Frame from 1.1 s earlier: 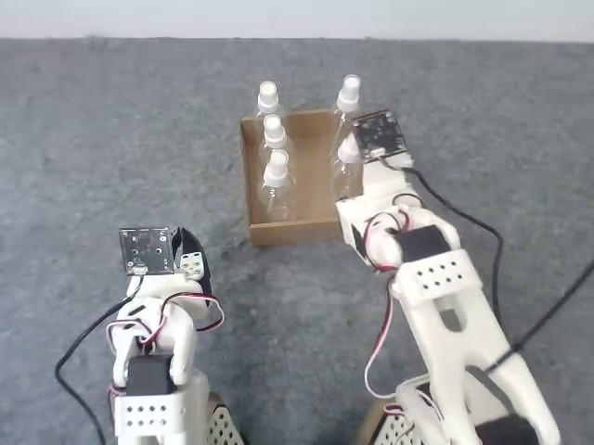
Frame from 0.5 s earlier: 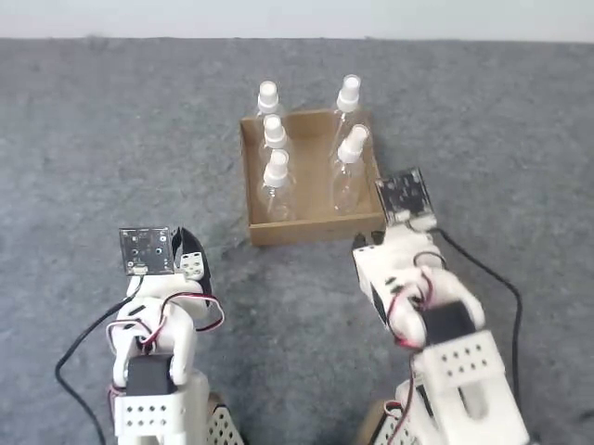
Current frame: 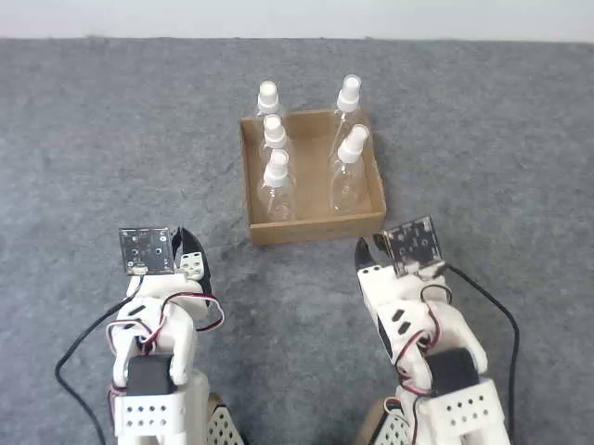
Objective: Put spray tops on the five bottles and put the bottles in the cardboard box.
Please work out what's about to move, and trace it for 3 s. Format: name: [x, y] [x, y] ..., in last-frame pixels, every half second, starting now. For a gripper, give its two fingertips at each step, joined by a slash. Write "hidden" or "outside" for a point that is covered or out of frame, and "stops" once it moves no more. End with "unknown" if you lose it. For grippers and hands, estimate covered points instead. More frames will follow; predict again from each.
left gripper: [177, 229]/[183, 228] [177, 229]/[183, 228] [170, 229]/[175, 228] [172, 238]/[177, 237] [178, 253]/[182, 252] [187, 280]/[192, 279] [187, 282]/[192, 281]
right gripper: [361, 238]/[375, 235] [364, 238]/[377, 235] [395, 249]/[409, 248] [400, 278]/[414, 277] [400, 305]/[414, 304] stops

